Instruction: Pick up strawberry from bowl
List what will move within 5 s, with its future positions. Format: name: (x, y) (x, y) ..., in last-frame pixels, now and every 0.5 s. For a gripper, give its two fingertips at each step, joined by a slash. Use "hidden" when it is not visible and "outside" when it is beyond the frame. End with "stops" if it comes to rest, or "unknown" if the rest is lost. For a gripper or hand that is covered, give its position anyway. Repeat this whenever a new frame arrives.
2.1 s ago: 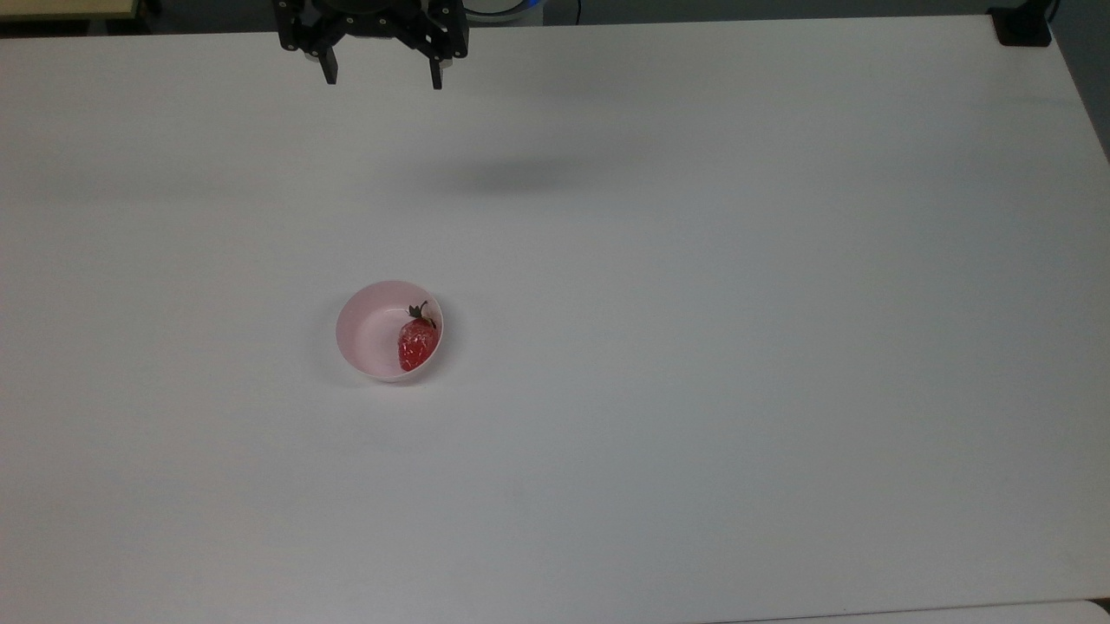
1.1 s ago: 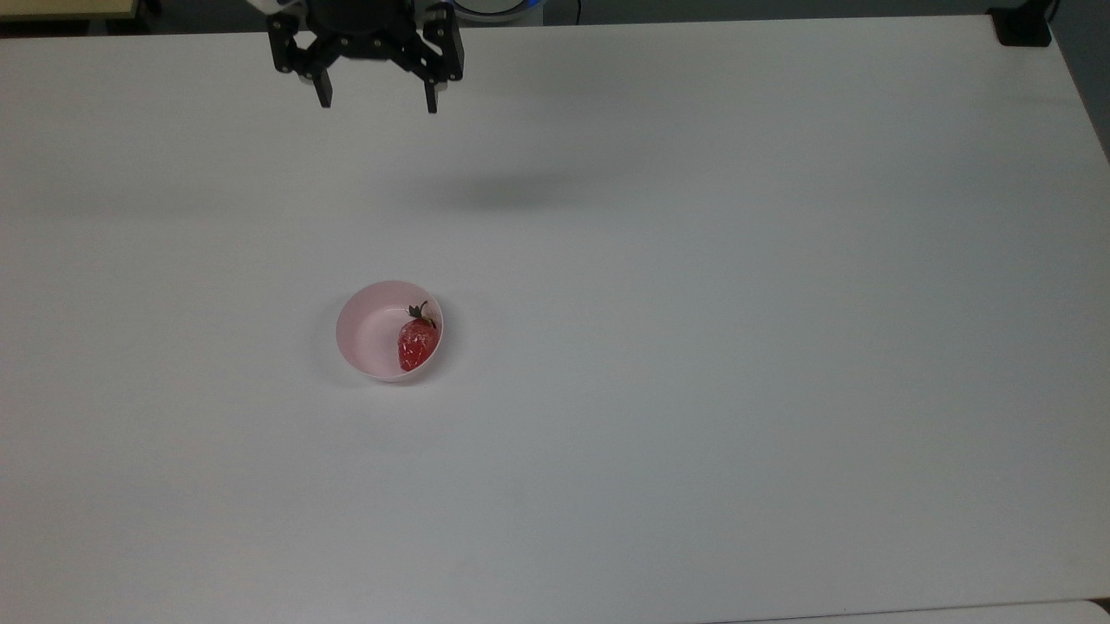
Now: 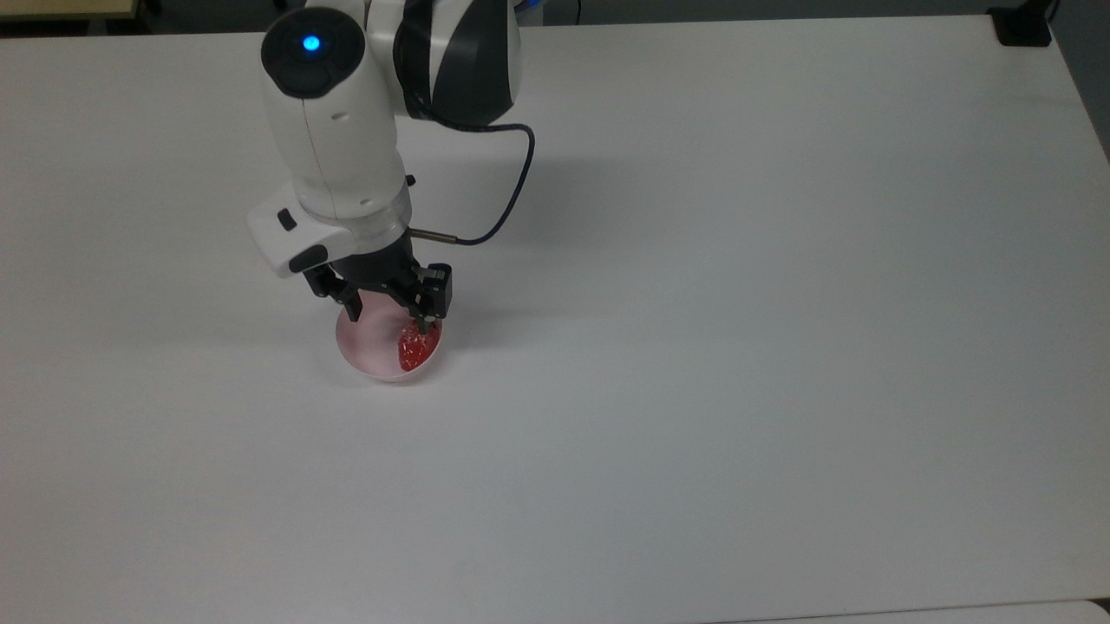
red strawberry: (418, 338) (416, 340) (407, 340) (399, 340) (397, 341) (394, 344) (369, 336) (361, 331) (362, 329) (374, 327) (376, 325)
pink bowl: (390, 331) (390, 331) (392, 328) (383, 329) (377, 329) stops
gripper: (359, 315)/(422, 326) (376, 335)/(435, 345) (384, 339)/(440, 348) (375, 343)/(431, 353) (380, 345)/(421, 353) (377, 344)/(418, 353) (365, 339)/(404, 348) (354, 335)/(393, 342) stops

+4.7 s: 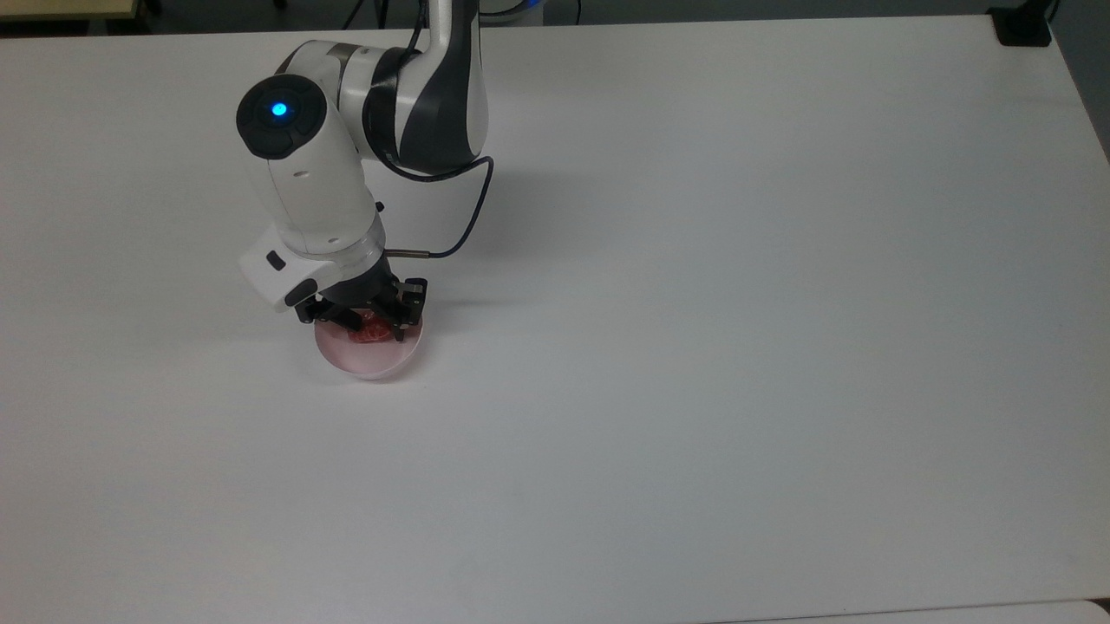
gripper: (359, 334)/(398, 334) (334, 328)/(403, 330) (332, 319)/(409, 319) (347, 324)/(404, 323) (359, 326)/(397, 325) (357, 328)/(393, 327) (349, 328)/(397, 326) (342, 308)/(416, 306) (353, 310)/(402, 308) (361, 310)/(391, 309) (353, 311)/(384, 310)

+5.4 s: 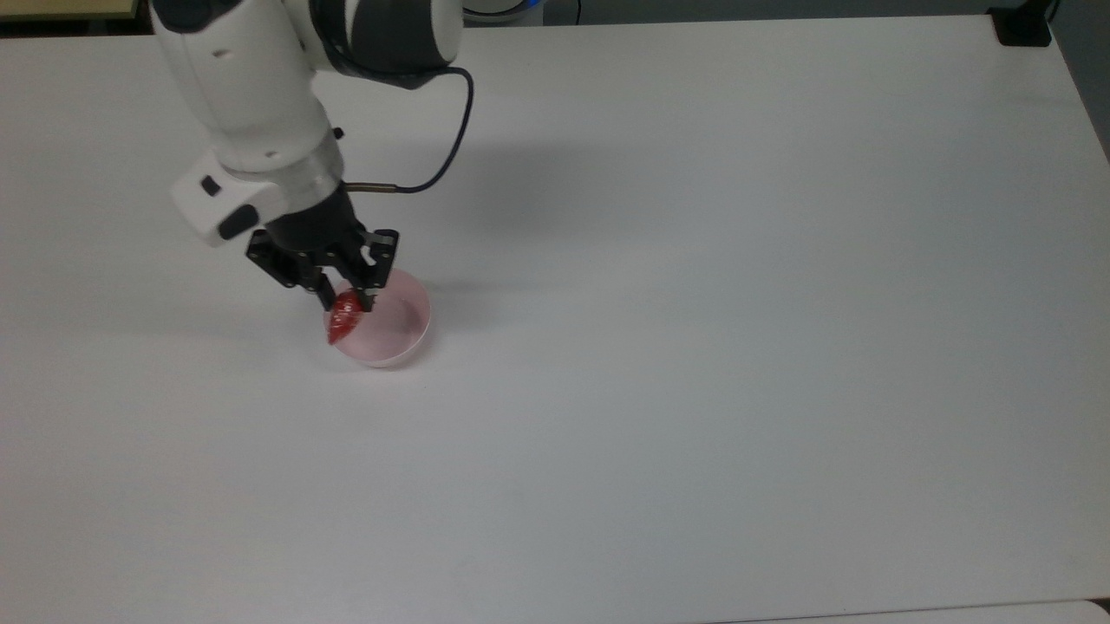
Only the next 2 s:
red strawberry: (347, 312) (234, 353) (252, 447) (248, 434) (249, 437)
gripper: (332, 303)/(366, 303) (224, 340)/(259, 345) (189, 370)/(229, 379) (163, 323)/(244, 342) (292, 151)/(384, 156)

